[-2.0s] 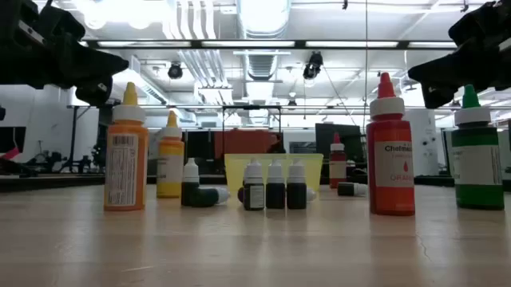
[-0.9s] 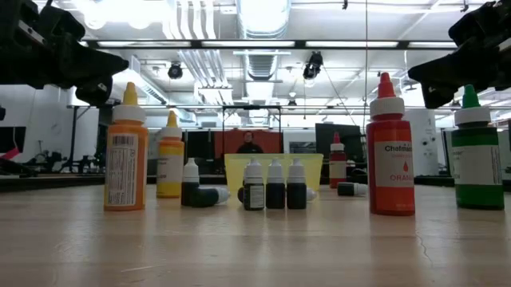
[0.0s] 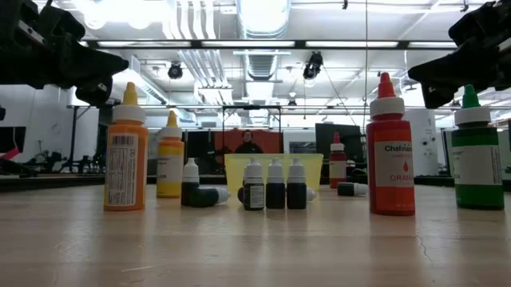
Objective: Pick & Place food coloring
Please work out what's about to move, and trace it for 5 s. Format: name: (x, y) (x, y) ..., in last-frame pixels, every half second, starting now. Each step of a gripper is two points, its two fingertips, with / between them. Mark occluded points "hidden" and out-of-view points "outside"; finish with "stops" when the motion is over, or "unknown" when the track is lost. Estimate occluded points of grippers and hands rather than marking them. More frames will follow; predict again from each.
robot's left gripper: (126, 77)/(126, 77) (127, 77)/(127, 77) (131, 68)/(131, 68) (129, 6)/(129, 6) outside outside outside outside outside outside outside
robot's right gripper: (409, 75)/(409, 75) (406, 70)/(406, 70) (403, 35)/(403, 35) (401, 23)/(401, 23) outside outside outside outside outside outside (323, 27)/(323, 27)

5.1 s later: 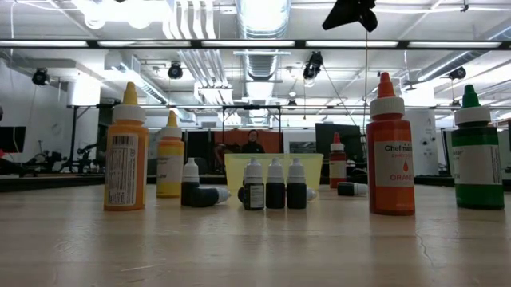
robot's left gripper: outside (184, 11)/(184, 11) (185, 31)/(185, 31) (185, 47)/(185, 47) stops
robot's right gripper: (323, 29)/(323, 29) (329, 37)/(329, 37) (337, 54)/(337, 54) (342, 78)/(342, 78) (341, 82)/(341, 83) (337, 72)/(341, 77) (333, 68)/(339, 75) (332, 80)/(334, 86) (334, 98)/(333, 103) (332, 116)/(330, 121) (334, 130)/(333, 134)

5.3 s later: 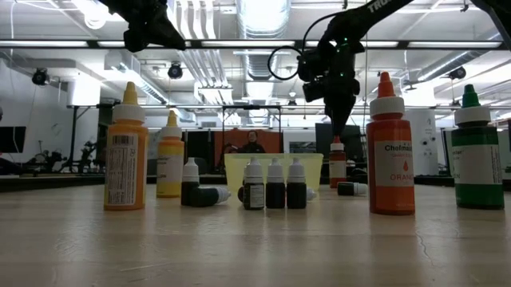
small red food coloring bottle: (338, 164) (338, 164) (338, 164) (336, 158) (333, 147) (330, 137) (322, 135) (310, 139) (299, 143) (296, 155) (297, 162)
robot's right gripper: (336, 136)/(335, 139) (337, 142)/(336, 144) (335, 147)/(334, 149) (336, 148)/(335, 149) (338, 148)/(338, 149) (332, 127)/(332, 128) (317, 90)/(319, 92) (300, 91)/(303, 93) (295, 122)/(298, 123) (294, 136)/(297, 137) (296, 144)/(299, 145)

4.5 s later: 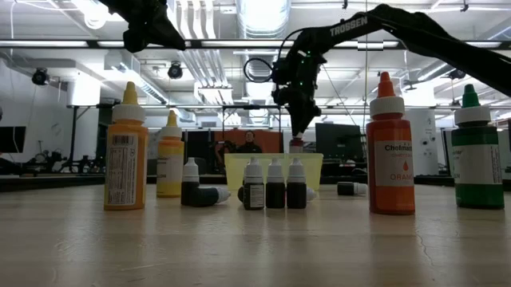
small red food coloring bottle: (296, 155) (297, 162) (297, 166) stops
robot's left gripper: (185, 48)/(185, 48) (184, 53)/(184, 53) (184, 53)/(184, 53) (184, 53)/(184, 53) (185, 52)/(185, 52) (184, 53)/(184, 53) (185, 52)/(185, 52) (187, 37)/(187, 32) (193, 16)/outside (199, 43)/(196, 25) (191, 86)/(184, 73)
robot's right gripper: (294, 136)/(297, 137) (296, 144)/(299, 145) (295, 149)/(298, 150) (295, 149)/(298, 150) (296, 142)/(300, 143) (295, 105)/(299, 109) (293, 39)/(294, 47) outside outside outside outside

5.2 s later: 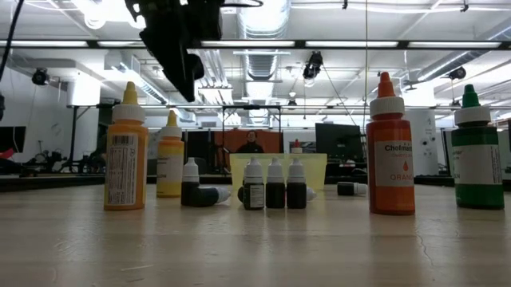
yellow food coloring bottle: (170, 159) (170, 159) (170, 159) (170, 159) (173, 158) (175, 157) (197, 133) (226, 106) (232, 112) (239, 126) (246, 140)
robot's left gripper: (188, 100)/(180, 87) (177, 127)/(168, 119) (176, 140)/(168, 134) (171, 142)/(163, 137) (179, 142)/(172, 137) (177, 140)/(174, 137) (197, 116)/(196, 112) (222, 91)/(224, 88) (239, 95)/(241, 93) (252, 107)/(255, 106) (242, 127)/(245, 127)

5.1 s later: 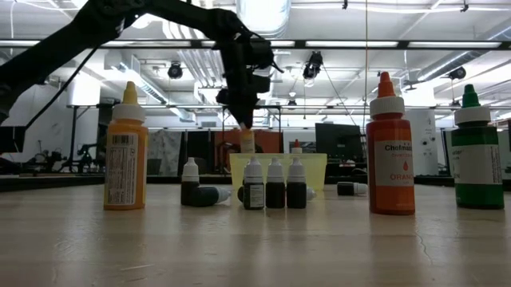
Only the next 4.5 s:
yellow food coloring bottle: (248, 143) (254, 144) (252, 153) (249, 162) (246, 163) (249, 167) stops
robot's left gripper: (244, 127)/(247, 127) (249, 129)/(253, 128) (247, 138)/(251, 138) (246, 145)/(250, 145) (242, 146)/(246, 146) (240, 145)/(245, 146) (245, 137)/(250, 138) (259, 115)/(265, 113) (271, 50)/(277, 44) (285, 22)/(291, 13)
robot's right gripper: outside outside outside outside outside outside outside outside outside (375, 5)/(371, 21)

